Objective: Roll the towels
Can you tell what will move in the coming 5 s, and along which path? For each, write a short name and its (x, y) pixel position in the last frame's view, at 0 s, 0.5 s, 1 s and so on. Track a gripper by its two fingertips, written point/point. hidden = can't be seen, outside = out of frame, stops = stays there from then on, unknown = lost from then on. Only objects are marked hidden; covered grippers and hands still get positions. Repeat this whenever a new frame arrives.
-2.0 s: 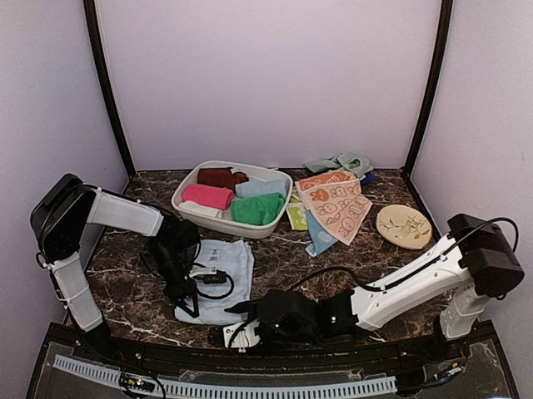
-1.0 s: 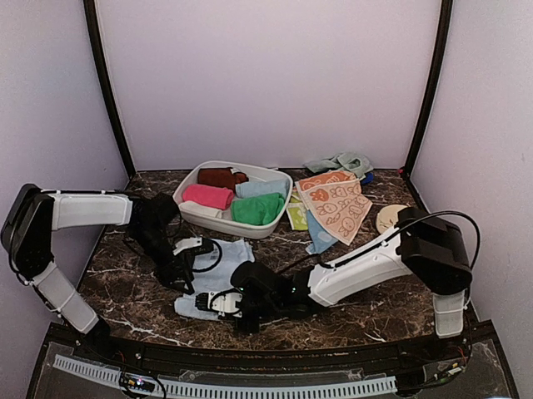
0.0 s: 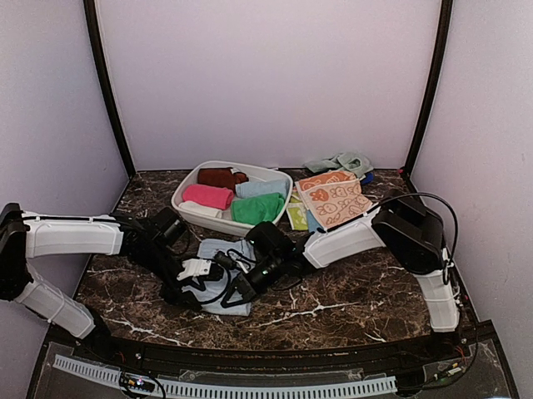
light blue towel with label: (219, 278) (219, 279) (215, 287) (214, 289) (214, 288) (213, 288) (212, 284) (215, 280) stops
robot's left gripper: (204, 290)/(200, 309) (204, 301)/(203, 303) (199, 311)/(199, 312) (197, 312)/(197, 313) (198, 312)/(198, 313) (197, 308)/(196, 312) (186, 277)/(185, 289) (189, 289)/(186, 303) (201, 294)/(199, 304) (203, 300)/(203, 301) (201, 304)/(201, 305)
robot's right gripper: (224, 305)/(225, 305) (224, 303)/(227, 303) (245, 273)/(265, 253) (263, 275)/(287, 244) (219, 340)/(216, 315) (217, 326)/(215, 311) (215, 312)/(216, 307) (215, 303)/(216, 301) (218, 298)/(220, 296) (229, 276)/(247, 259) (258, 247)/(284, 228)

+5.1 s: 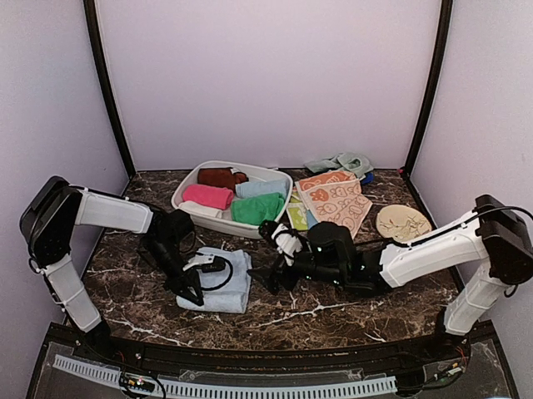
robot's left gripper: (201, 304)/(201, 304) (201, 304)/(201, 304) (201, 301)/(200, 305) (180, 277)/(178, 288) (196, 284)/(191, 300) (207, 280)/(204, 294) (209, 288)/(209, 289) (200, 297)/(199, 298) (208, 290)/(208, 290) (203, 296)/(203, 296) (184, 281)/(183, 286)
robot's right gripper: (248, 272)/(269, 243) (216, 329)/(215, 300) (215, 312)/(215, 300) (218, 296)/(219, 294) (220, 286)/(221, 285) (221, 283)/(222, 283) (236, 263)/(248, 265) (277, 230)/(301, 220) (230, 318)/(234, 277) (221, 303)/(217, 278) (217, 297)/(217, 293)

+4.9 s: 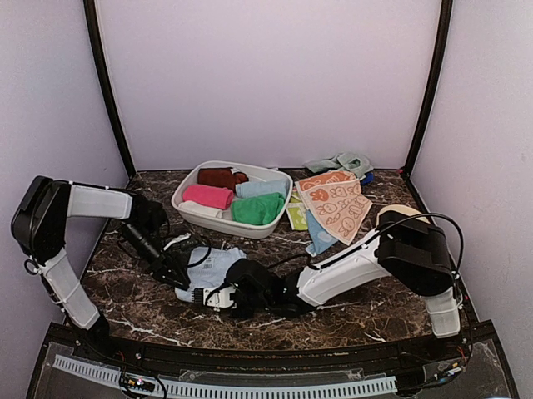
robot's left gripper: (189, 284)/(187, 288) (176, 264)/(174, 274) (199, 270)/(197, 281) (203, 278)/(203, 280) (205, 279)/(205, 281) (206, 281)/(206, 282) (206, 281)/(206, 282) (201, 274)/(201, 285) (175, 259)/(175, 274) (195, 270)/(192, 288) (203, 274)/(202, 284)
robot's right gripper: (218, 298)/(218, 294) (216, 289)/(218, 286) (217, 291)/(218, 290) (219, 287)/(234, 279) (287, 220)/(319, 212) (243, 286)/(257, 251) (218, 315)/(214, 290) (216, 296)/(217, 284) (215, 283)/(217, 278) stops

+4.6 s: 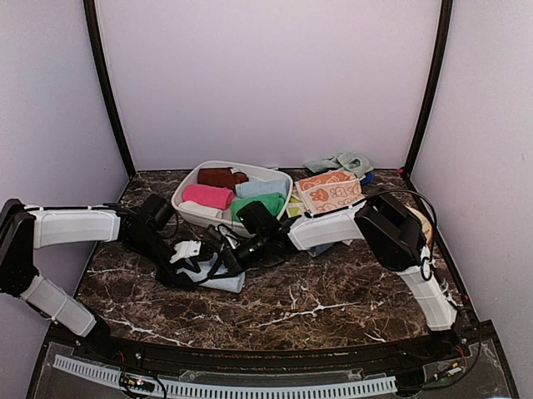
robot's left gripper: (199, 271)/(196, 289) (204, 273)/(203, 284) (202, 267)/(199, 286) (206, 277)/(205, 282) (208, 283)/(208, 285) (207, 285)/(206, 286) (207, 284)/(207, 285) (207, 284)/(207, 285) (200, 268)/(197, 278) (175, 252)/(173, 265) (150, 252)/(149, 265)
robot's right gripper: (210, 279)/(212, 278) (213, 280)/(215, 280) (215, 282)/(216, 283) (215, 280)/(219, 283) (249, 245)/(263, 242) (307, 224)/(335, 211) (225, 314)/(223, 285) (218, 302)/(213, 284) (211, 285)/(211, 277) (208, 282)/(210, 271) (204, 275)/(206, 269)

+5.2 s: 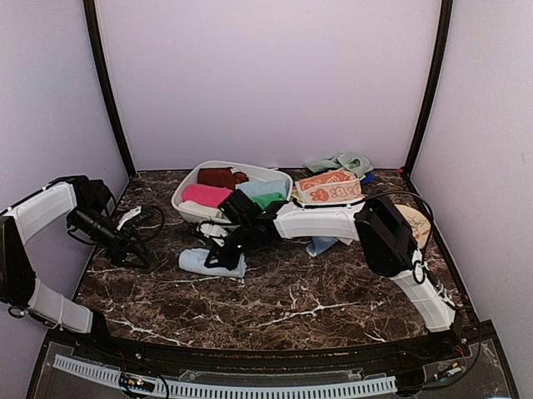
light blue towel with label: (212, 263) (228, 265) (234, 246) (244, 160) (252, 187) (244, 212) stops
robot's left gripper: (148, 253)/(148, 265) (148, 249)/(149, 260) (149, 251)/(150, 261) (148, 253)/(149, 262) (149, 255)/(150, 263) (148, 256)/(149, 264) (147, 256)/(149, 265) (147, 254)/(150, 264) (137, 231)/(149, 247) (121, 211)/(145, 224) (130, 223)/(154, 229)
robot's right gripper: (210, 266)/(211, 265) (224, 267)/(224, 266) (230, 232)/(231, 232) (242, 146)/(243, 145) (250, 176)/(251, 174) (240, 216)/(240, 214) (241, 219)/(241, 218) (244, 219)/(248, 213) (247, 207)/(267, 187) (323, 180)/(355, 170) (408, 215)/(441, 220)

